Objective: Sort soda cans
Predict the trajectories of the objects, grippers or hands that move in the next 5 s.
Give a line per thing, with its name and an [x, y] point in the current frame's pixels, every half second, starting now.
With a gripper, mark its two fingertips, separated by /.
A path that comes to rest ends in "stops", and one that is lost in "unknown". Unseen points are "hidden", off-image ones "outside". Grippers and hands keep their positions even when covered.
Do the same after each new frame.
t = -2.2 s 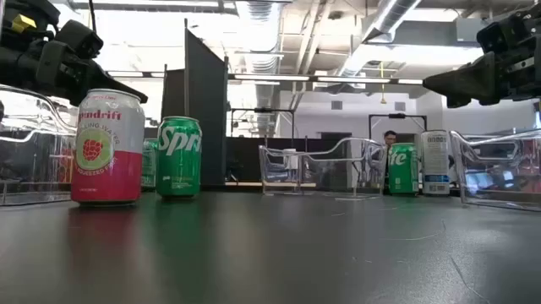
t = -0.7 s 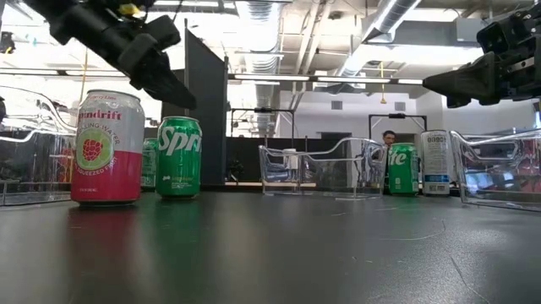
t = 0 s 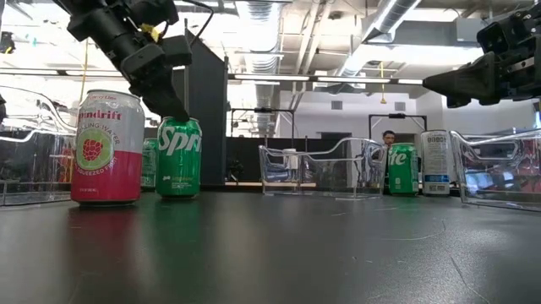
left gripper: [188, 121]/[180, 120] [195, 123]/[186, 122] [202, 125]/[192, 125] [198, 126]/[187, 125] [190, 126]/[179, 125] [184, 126]/[172, 124] [192, 129]/[172, 128] [194, 131]/[172, 130] [189, 140]/[168, 137] [191, 142]/[170, 138] [193, 143]/[173, 139]

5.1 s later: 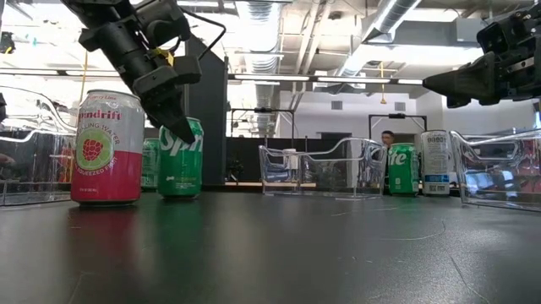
green Sprite can: [180, 158] [196, 134] [212, 111] [230, 72] [242, 52] [272, 64] [300, 83] [301, 105] [303, 127] [301, 145] [297, 162]
left gripper: [194, 144]/[173, 139] [209, 120]/[187, 118] [224, 96]/[201, 97] [240, 54]/[216, 60] [251, 31]/[225, 40] [281, 43]/[256, 52] [310, 65]/[286, 70] [312, 90]/[289, 92] [315, 116]/[292, 115] [312, 133]/[289, 131] [308, 147]/[286, 146]

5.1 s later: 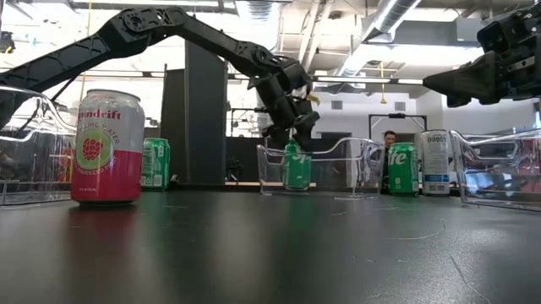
left gripper: [307, 150]/[285, 149] [308, 150]/[285, 149] [311, 150]/[284, 149] [310, 150]/[283, 149] [287, 130]/[264, 128] [261, 106]/[242, 105] [247, 84]/[230, 85] [249, 65]/[232, 71] [243, 43]/[228, 58] [238, 27]/[224, 46] [234, 18]/[220, 37]
right gripper: [423, 82]/[424, 84] [423, 82]/[424, 84] [423, 82]/[424, 84] [423, 82]/[424, 84] [423, 82]/[424, 84] [423, 82]/[424, 84] [423, 82]/[424, 84] [422, 77]/[424, 80] [421, 54]/[423, 56] [417, 51]/[424, 53] [408, 79]/[426, 79]

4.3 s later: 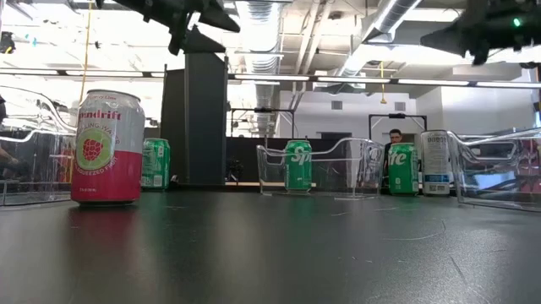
slim white and blue can: [435, 163] [435, 163] [435, 163] [435, 163] [435, 163] [435, 163] [435, 163] [435, 163] [435, 163] [436, 158] [436, 152]
left gripper: [240, 30]/[226, 50] [236, 22]/[221, 41] [232, 13]/[217, 32] [227, 2]/[217, 19] [227, 8]/[223, 23] [224, 16]/[223, 31] stops
right gripper: [420, 40]/[423, 42] [412, 68]/[425, 69] [403, 95]/[428, 95] [405, 121]/[435, 118] [407, 131]/[440, 128] [423, 133]/[457, 127] [420, 139]/[453, 134] [418, 146]/[449, 141] [420, 147]/[446, 142] [421, 142]/[446, 137] [421, 136]/[447, 132]

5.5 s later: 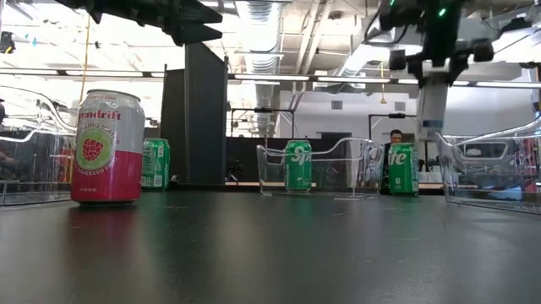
slim white and blue can: [432, 106] [424, 69] [442, 45] [478, 82] [474, 107] [469, 131] [465, 146] [463, 147] stops
left gripper: [222, 18]/[222, 35] [221, 30]/[221, 47] [220, 30]/[221, 48] [219, 29]/[221, 48] [221, 20]/[220, 41] [222, 11]/[220, 33] [223, 6]/[220, 29] [223, 6]/[220, 29] [223, 6]/[220, 29] [231, 14]/[227, 37] [248, 24]/[242, 39]
right gripper: [421, 89]/[449, 86] [418, 48]/[443, 49] [446, 8]/[464, 19] [477, 50]/[492, 51] [471, 75]/[485, 74] [465, 99]/[478, 98] [462, 111]/[472, 108] [462, 102]/[468, 97] [463, 94]/[465, 86] [464, 84]/[466, 73] outside

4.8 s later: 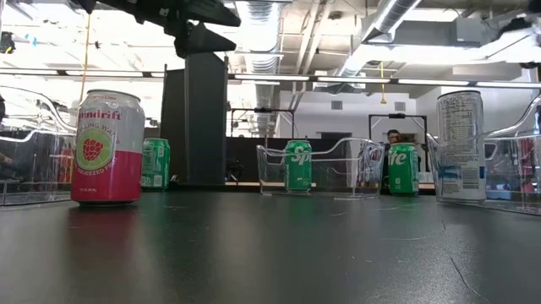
slim white and blue can: hidden hidden hidden hidden hidden hidden hidden [532, 17] [515, 43] [495, 87] [486, 129]
left gripper: [241, 23]/[236, 46] [258, 27]/[252, 28] [264, 29]/[258, 29] [265, 26]/[259, 26] [263, 21]/[257, 21] [266, 19]/[260, 20] [274, 18]/[268, 18] [280, 15]/[272, 17] [270, 3]/[266, 18] [268, 8]/[265, 25] [266, 9]/[265, 26]
right gripper: outside outside outside outside outside outside outside outside [516, 22]/[507, 25] [487, 73]/[488, 71] [475, 115]/[480, 110]

